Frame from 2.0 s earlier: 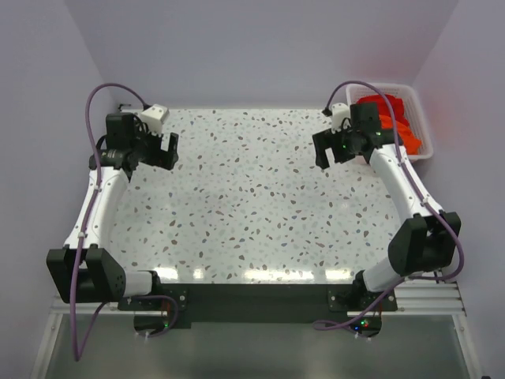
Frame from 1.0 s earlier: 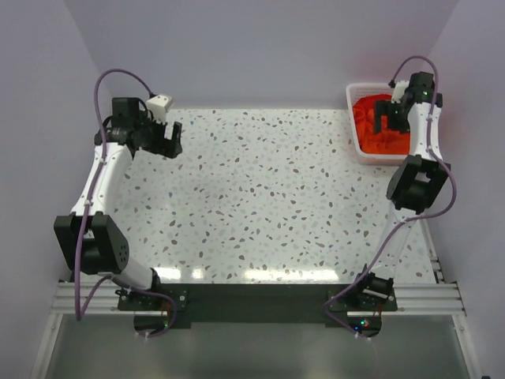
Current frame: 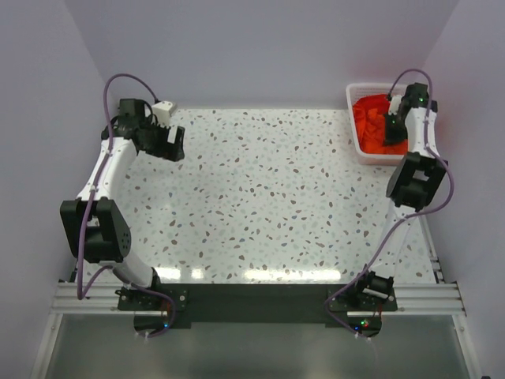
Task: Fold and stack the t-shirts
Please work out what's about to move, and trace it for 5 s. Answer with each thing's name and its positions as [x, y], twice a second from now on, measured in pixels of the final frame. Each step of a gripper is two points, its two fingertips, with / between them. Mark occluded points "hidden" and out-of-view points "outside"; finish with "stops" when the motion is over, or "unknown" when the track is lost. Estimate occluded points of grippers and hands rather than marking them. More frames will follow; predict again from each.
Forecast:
orange t-shirt: [388, 133] [388, 107] [352, 83] [250, 177] [244, 192] [241, 202] [241, 202] [239, 201] [237, 195] [240, 185] [240, 185]
robot's left gripper: [160, 149]/[183, 156] [157, 145]/[180, 150] [145, 138]/[167, 139] [146, 140]/[168, 146] [178, 185]/[191, 192] [174, 181]/[185, 187] [181, 185]/[185, 187] [186, 188]/[187, 189] [175, 182]/[175, 182] [181, 178]/[181, 178] [183, 177]/[183, 177]
robot's right gripper: [385, 145]/[385, 145] [407, 73]/[407, 73] [361, 30]/[361, 30] [276, 137]/[294, 123] [282, 179]/[294, 174] [278, 214]/[287, 203] [258, 247]/[261, 231] [248, 255]/[249, 239] [263, 200]/[263, 200] [266, 166]/[266, 166] [271, 163]/[281, 156]

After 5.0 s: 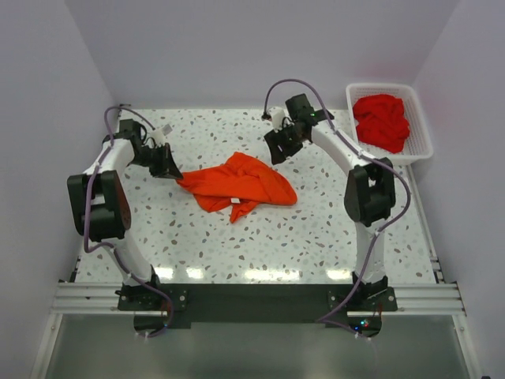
orange t-shirt: [240, 185] [240, 185] [240, 184] [241, 156] [241, 95] [220, 72] [234, 113] [232, 126] [230, 139] [227, 152] [242, 172]
robot's left gripper: [183, 177]/[183, 177] [183, 177]/[183, 177] [182, 176]/[182, 176] [175, 153]/[175, 153] [137, 44]/[137, 44] [77, 4]/[77, 4] [115, 22]/[115, 22] outside [156, 118]/[156, 118] [198, 205]/[198, 205] [218, 227]/[217, 240]
robot's right gripper: [272, 164]/[281, 157] [254, 180]/[261, 174] [264, 178]/[268, 174] [276, 149]/[276, 149] [319, 33]/[319, 33] outside [317, 7]/[317, 7] outside [290, 102]/[290, 102] [301, 164]/[301, 164] [331, 189]/[333, 173]

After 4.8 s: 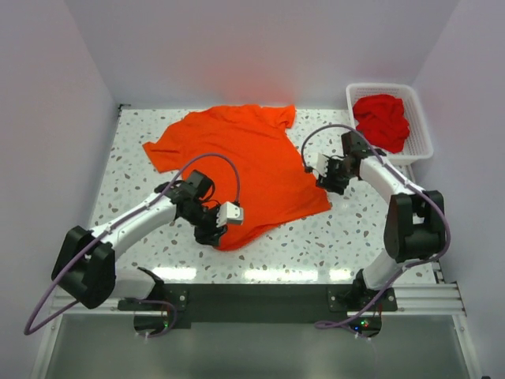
orange t-shirt: [241, 171] [245, 175] [245, 175] [246, 177] [248, 178] [246, 179] [237, 201] [237, 202] [233, 201] [228, 198] [226, 197]
robot's left gripper: [219, 237]/[219, 245] [192, 169]/[196, 176] [159, 158]/[162, 160] [163, 209]/[163, 209] [179, 160]/[181, 162] [169, 168]/[170, 169] [154, 227]/[157, 229] [171, 145]/[175, 146] [167, 165]/[169, 165] [151, 149]/[162, 150] [166, 126]/[177, 130]
robot's right gripper: [327, 191]/[329, 177] [303, 181]/[307, 170] [297, 199]/[301, 193] [321, 190]/[325, 185] [316, 180]/[321, 174] [303, 222]/[307, 216] [313, 205]/[317, 198] [316, 202]/[320, 195] [316, 212]/[320, 205] [299, 178]/[304, 171] [301, 149]/[310, 142]

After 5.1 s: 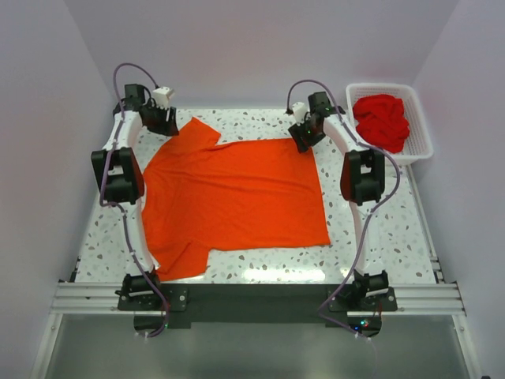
robot's left gripper: [167, 130]/[179, 133] [166, 134]/[178, 137] [166, 140]/[178, 143] [179, 136]/[184, 138] [177, 131]/[177, 131] [170, 121]/[176, 123] [172, 130]/[178, 131] [175, 127]/[175, 127] [168, 110]/[168, 110] [161, 120]/[161, 120] [158, 136]/[158, 136]
robot's right gripper: [300, 151]/[310, 144] [301, 140]/[311, 132] [301, 138]/[304, 135] [302, 137]/[302, 137] [304, 137]/[305, 137] [306, 138]/[306, 137] [306, 138]/[306, 137] [306, 138]/[306, 137] [307, 130]/[307, 130] [308, 133]/[309, 133] [310, 138]/[310, 138]

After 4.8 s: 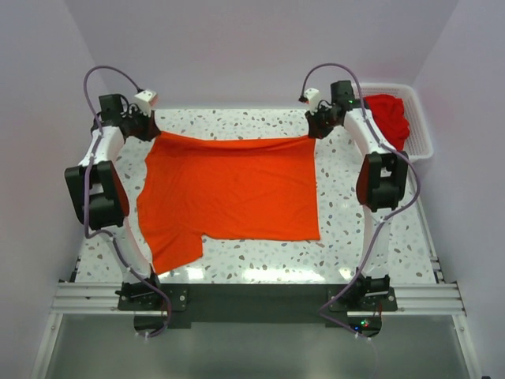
robot's left gripper: [160, 132]/[160, 132] [157, 144]/[157, 144] [158, 168]/[158, 168] [159, 170]/[159, 170] [157, 166]/[157, 166] [159, 170]/[159, 170] [158, 175]/[161, 177] [155, 136]/[163, 138] [165, 148]/[172, 150] stops
robot's right gripper: [310, 136]/[310, 136] [311, 151]/[312, 151] [308, 168]/[308, 168] [309, 169]/[309, 169] [310, 168]/[310, 168] [311, 169]/[311, 169] [311, 172]/[314, 165] [288, 151]/[293, 141] [237, 151]/[245, 145] [234, 156]/[243, 151] [234, 157]/[242, 152]

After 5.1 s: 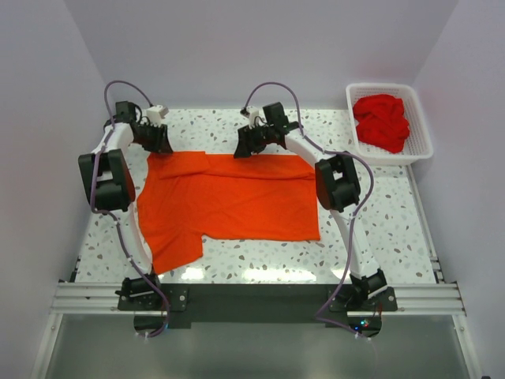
robot's left gripper: [167, 150]/[173, 152] [165, 150]/[170, 152] [170, 153]/[170, 153] [172, 176]/[172, 176] [164, 195]/[164, 195] [165, 202]/[166, 203] [179, 176]/[181, 179] [203, 177]/[205, 180] [181, 174]/[186, 178] [158, 202]/[165, 201] [159, 203]/[166, 201]
robot's right gripper: [234, 157]/[242, 152] [234, 158]/[242, 153] [235, 159]/[243, 154] [238, 161]/[245, 155] [257, 168]/[263, 162] [288, 172]/[294, 166] [299, 181]/[303, 175] [305, 182]/[309, 177] [285, 173]/[291, 168] [215, 186]/[223, 183] [203, 191]/[211, 190]

